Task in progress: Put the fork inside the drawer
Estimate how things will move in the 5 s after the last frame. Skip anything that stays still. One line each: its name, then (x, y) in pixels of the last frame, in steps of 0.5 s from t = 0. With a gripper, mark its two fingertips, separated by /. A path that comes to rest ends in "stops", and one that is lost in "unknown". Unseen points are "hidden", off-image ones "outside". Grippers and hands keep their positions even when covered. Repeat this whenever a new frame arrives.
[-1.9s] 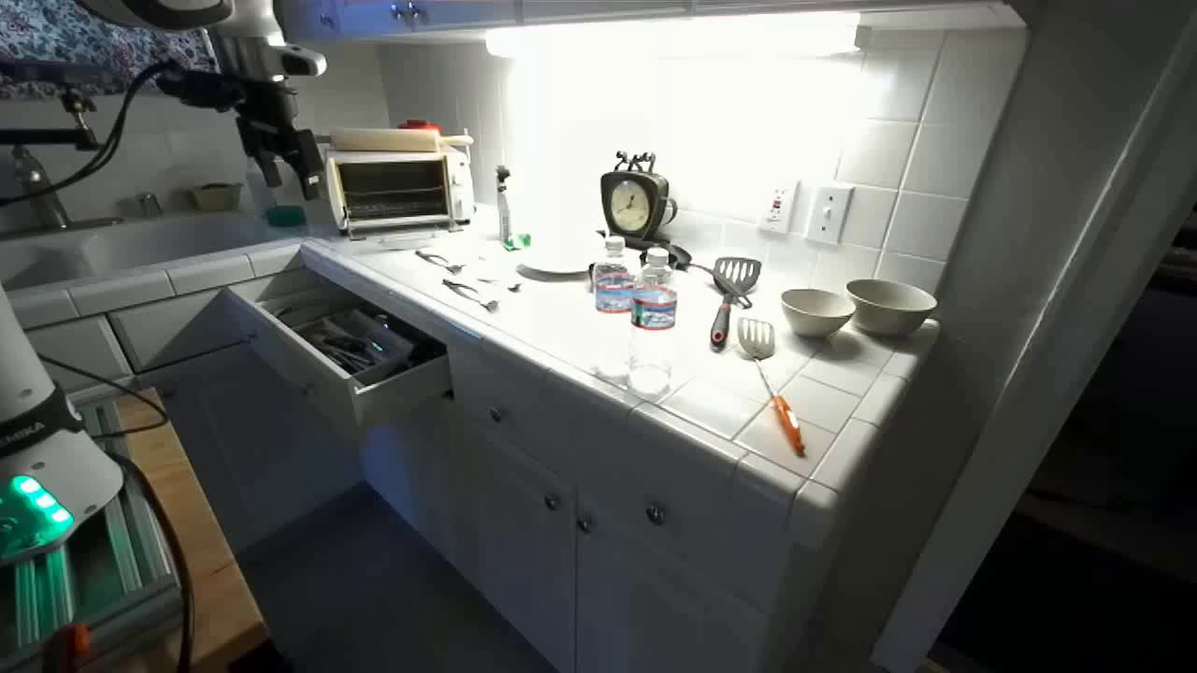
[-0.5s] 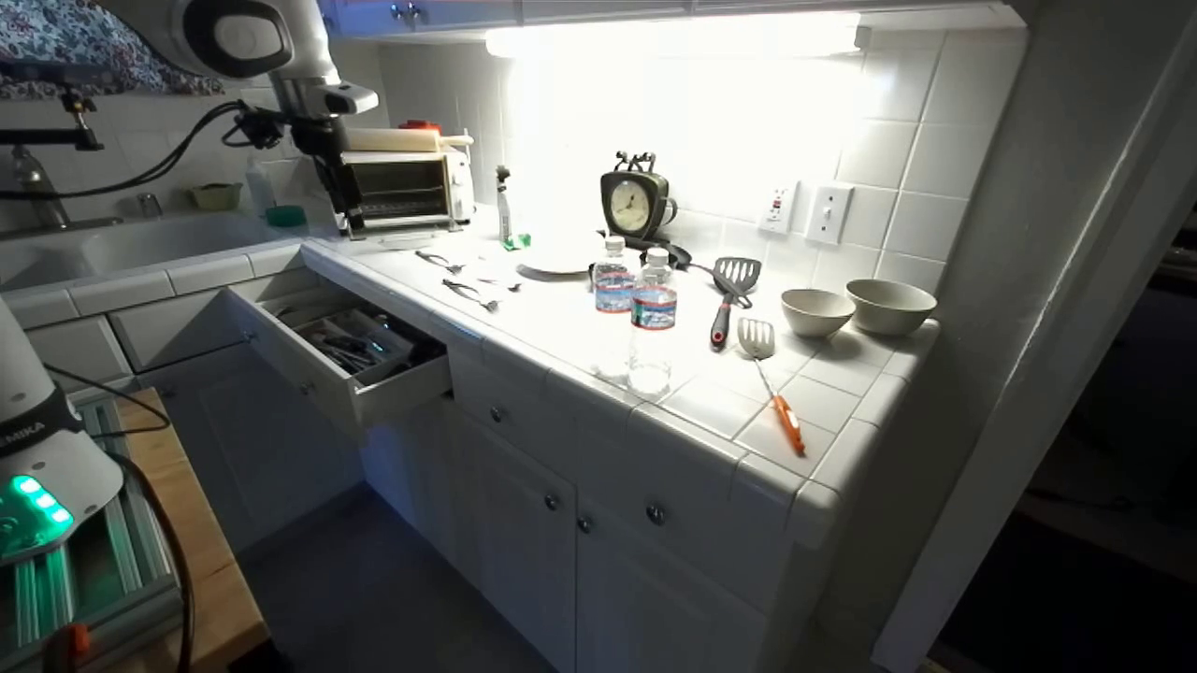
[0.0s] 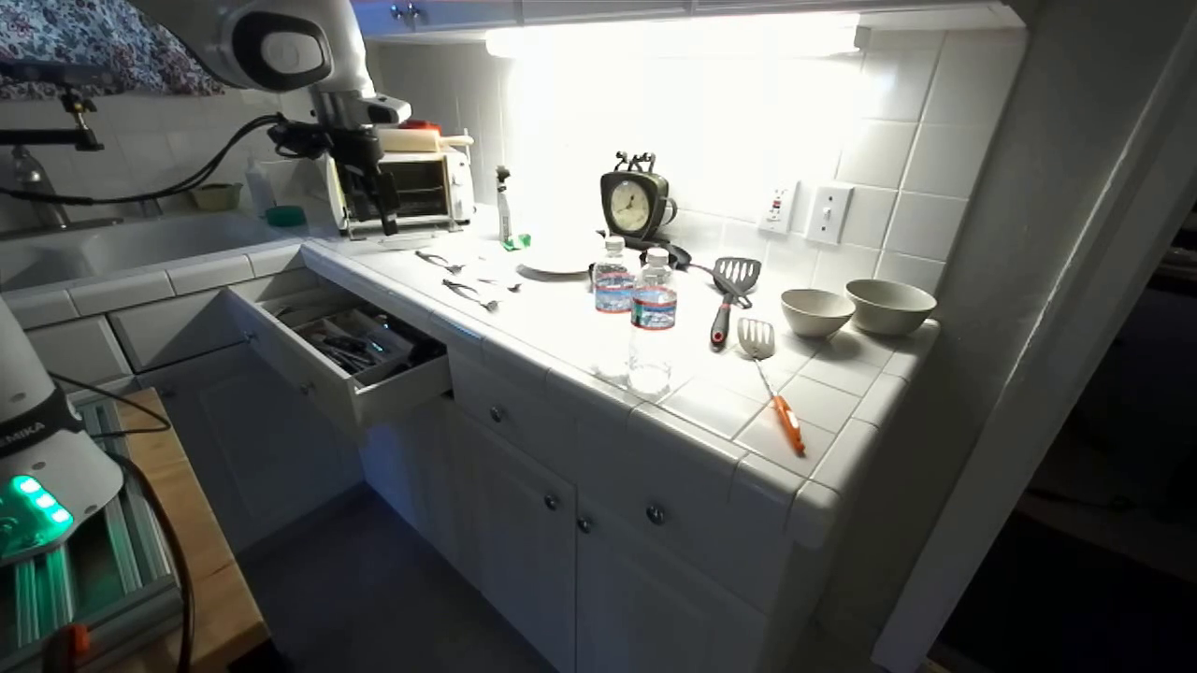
gripper: (392, 234)/(368, 221) (396, 234)/(372, 222) (415, 239)/(388, 223) (424, 255)/(403, 238) (428, 254)/(412, 238) (427, 265)/(426, 251) (440, 273)/(438, 257) (456, 288)/(456, 268) (468, 291)/(468, 271) (476, 299)/(477, 283) (478, 296)/(478, 291)

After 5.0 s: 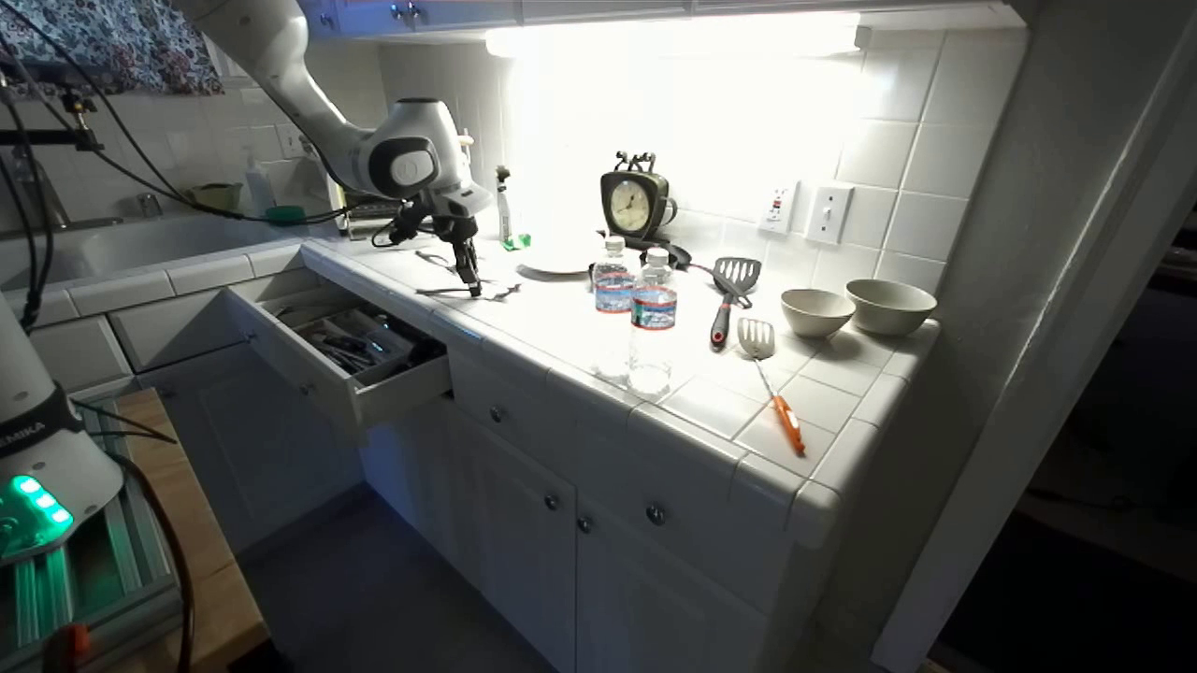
silver fork: (466, 295) (457, 295) (432, 290) (407, 284) (381, 279) (373, 282) (372, 282) (363, 289) (355, 297) (353, 302) (351, 306)
gripper: (478, 296)/(478, 291) (467, 297)/(467, 295) (423, 297)/(424, 296) (396, 287)/(396, 286) (381, 281)/(380, 280) (374, 285)/(372, 284) (374, 284)/(372, 283) (372, 282)/(369, 282) (358, 292)/(354, 292) stops

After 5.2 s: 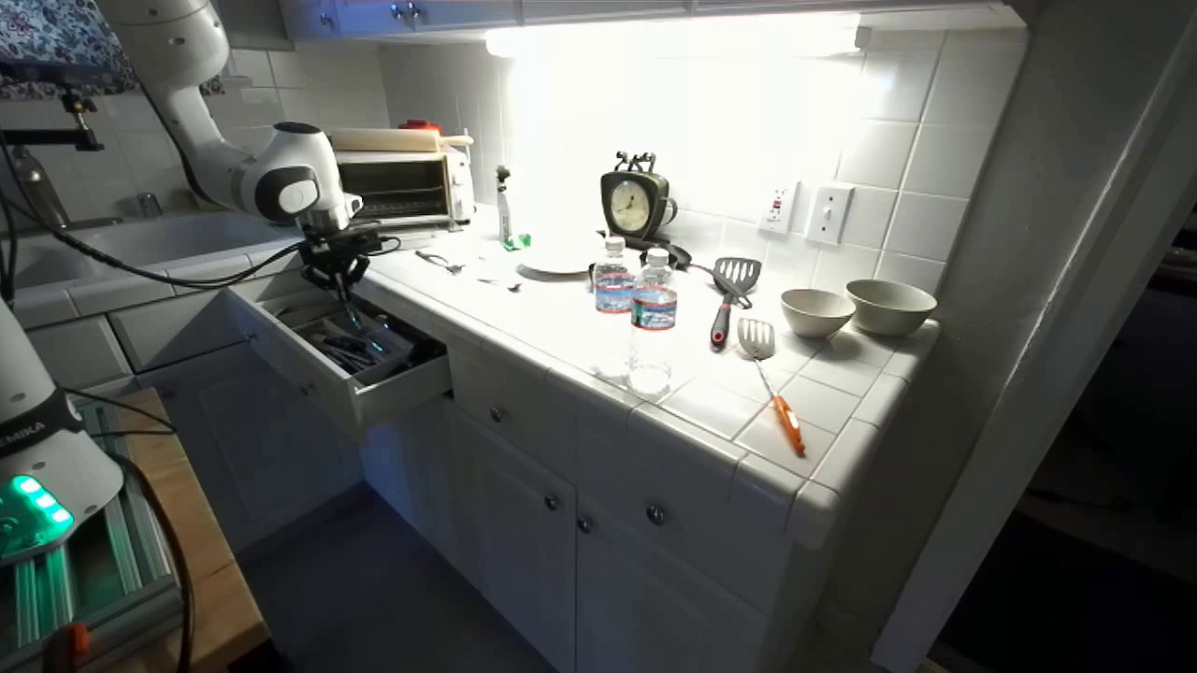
silver fork: (350, 308) (352, 317) (354, 326) (355, 331) (354, 335) stops
gripper: (347, 300)/(343, 301) (357, 306)/(353, 307) (353, 313)/(350, 315) (350, 317)/(347, 319) (349, 318)/(346, 320) (351, 317)/(341, 325) (352, 313)/(324, 329) (352, 296)/(314, 312) (359, 279)/(317, 289) (365, 268)/(324, 272) (355, 264)/(316, 260)

